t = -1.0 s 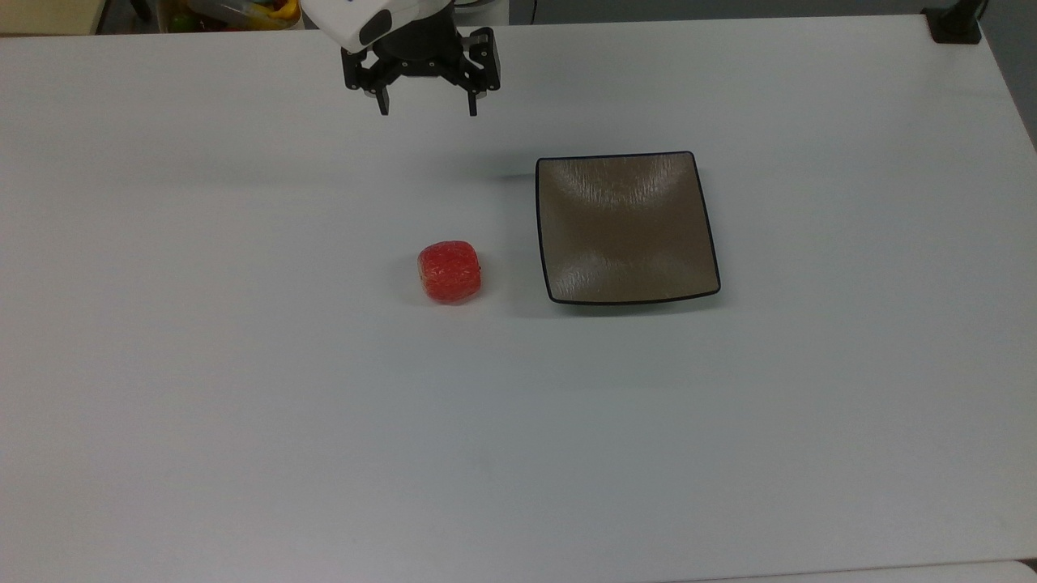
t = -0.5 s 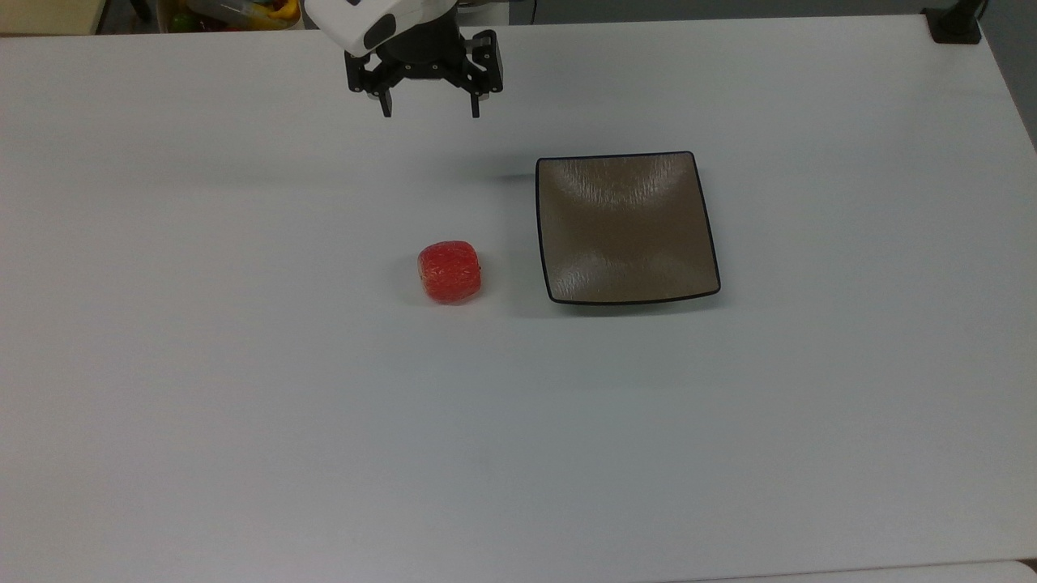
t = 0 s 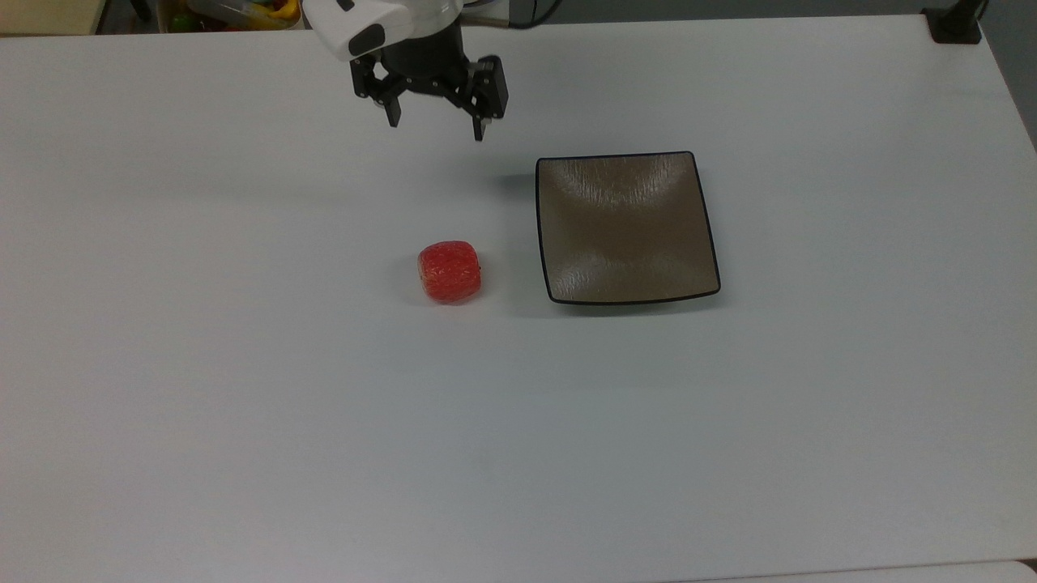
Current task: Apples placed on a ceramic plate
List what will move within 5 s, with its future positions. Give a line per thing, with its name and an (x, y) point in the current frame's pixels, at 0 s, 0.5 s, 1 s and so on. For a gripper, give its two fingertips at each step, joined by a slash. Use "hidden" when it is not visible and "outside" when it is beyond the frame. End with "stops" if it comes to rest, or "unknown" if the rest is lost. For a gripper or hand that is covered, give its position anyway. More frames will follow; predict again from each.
red apple: (450, 272) (450, 272) (450, 272) (450, 272) (450, 272) (450, 272) (449, 272) (444, 256) (480, 227) (557, 208) (607, 212)
gripper: (398, 123)/(475, 135) (406, 158)/(472, 188) (417, 187)/(472, 226) (425, 218)/(466, 264) (427, 227)/(464, 275) (432, 239)/(467, 288) (437, 250)/(464, 288) (432, 240)/(461, 277) (452, 207)/(484, 239) (549, 186)/(590, 213) (590, 190)/(632, 215)

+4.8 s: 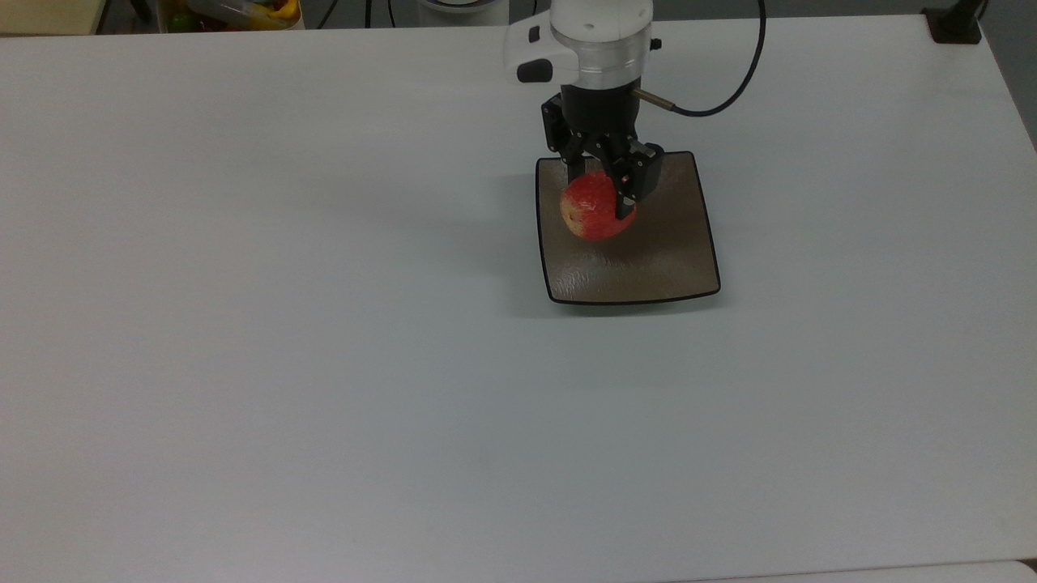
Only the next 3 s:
red apple: (598, 206) (624, 225) (628, 222) (634, 214) stops
gripper: (579, 187)/(622, 212) (588, 184)/(646, 218) (587, 184)/(647, 218) (563, 158)/(630, 187) (488, 134)/(566, 135) (387, 97)/(469, 103) (382, 102)/(464, 104)

